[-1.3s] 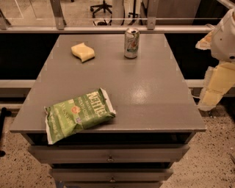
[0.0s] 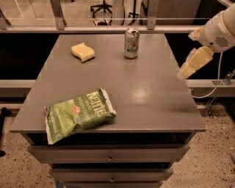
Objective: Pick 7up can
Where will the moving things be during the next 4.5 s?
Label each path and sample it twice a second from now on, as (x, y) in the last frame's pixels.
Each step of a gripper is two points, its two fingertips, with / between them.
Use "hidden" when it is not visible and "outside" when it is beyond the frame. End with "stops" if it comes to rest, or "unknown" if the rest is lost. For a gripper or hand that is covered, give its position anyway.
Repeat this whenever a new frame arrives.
silver 7up can: (131, 43) (131, 43) (131, 43) (131, 43) (131, 43) (131, 43) (131, 43) (131, 43) (131, 44) (134, 37)
robot gripper: (180, 76)/(190, 36) (173, 72)/(184, 34) (165, 68)/(177, 32) (149, 58)/(165, 28) (137, 53)/(157, 26) (130, 51)/(151, 28) (125, 49)/(146, 30) (122, 47)/(138, 34) (124, 45)/(131, 38) (126, 38)/(134, 32)

